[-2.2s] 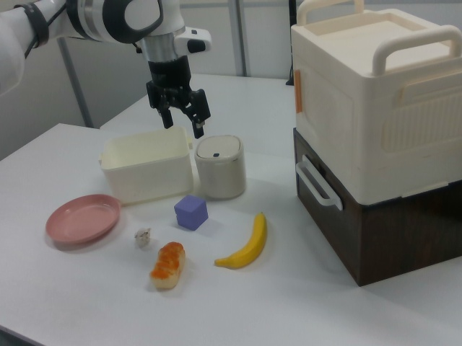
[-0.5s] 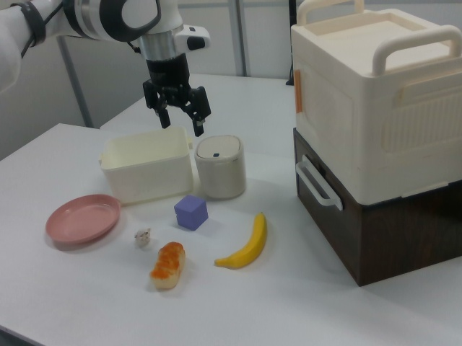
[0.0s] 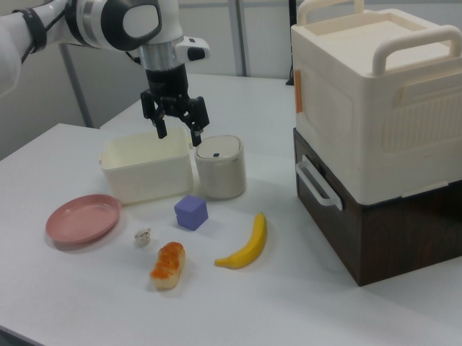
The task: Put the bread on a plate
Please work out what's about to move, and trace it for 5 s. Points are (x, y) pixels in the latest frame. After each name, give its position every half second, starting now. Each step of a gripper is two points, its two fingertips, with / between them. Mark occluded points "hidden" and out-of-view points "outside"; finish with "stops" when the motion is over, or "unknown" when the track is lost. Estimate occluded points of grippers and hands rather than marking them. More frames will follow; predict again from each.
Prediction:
toasted bread roll: (168, 265) (168, 265) (168, 265) (168, 265) (168, 265) (168, 265) (168, 265) (169, 265) (171, 265) (173, 264) (163, 243)
gripper: (197, 145)/(165, 139) (195, 145)/(163, 138) (195, 146)/(163, 139) (193, 152)/(161, 145) (179, 179)/(147, 174) (167, 220)/(134, 219) (169, 249)/(136, 247) (176, 264)/(143, 261) (181, 272)/(150, 268) (173, 274)/(166, 273) (176, 254)/(170, 253)

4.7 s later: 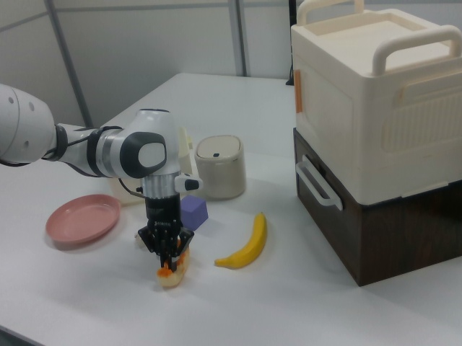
toasted bread roll: (173, 264) (155, 228) (138, 192) (120, 167) (104, 182) (89, 198) (76, 212) (79, 217) (83, 222) stops
gripper: (173, 272)/(167, 271) (180, 223)/(174, 223) (152, 179)/(147, 178) (113, 176)/(108, 175) (75, 206)/(70, 207) (74, 200)/(70, 201) (75, 220)/(70, 221) (85, 213)/(65, 217) (98, 204)/(70, 216) (134, 194)/(101, 207) (179, 160)/(142, 162)

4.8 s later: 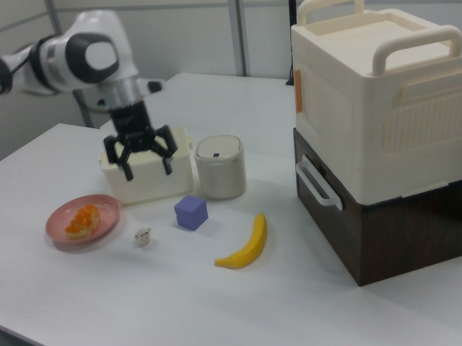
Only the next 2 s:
gripper: (170, 172)/(134, 178) (192, 140)/(158, 134) (199, 131)/(166, 123) (187, 134)/(157, 124) (182, 138)/(151, 128)

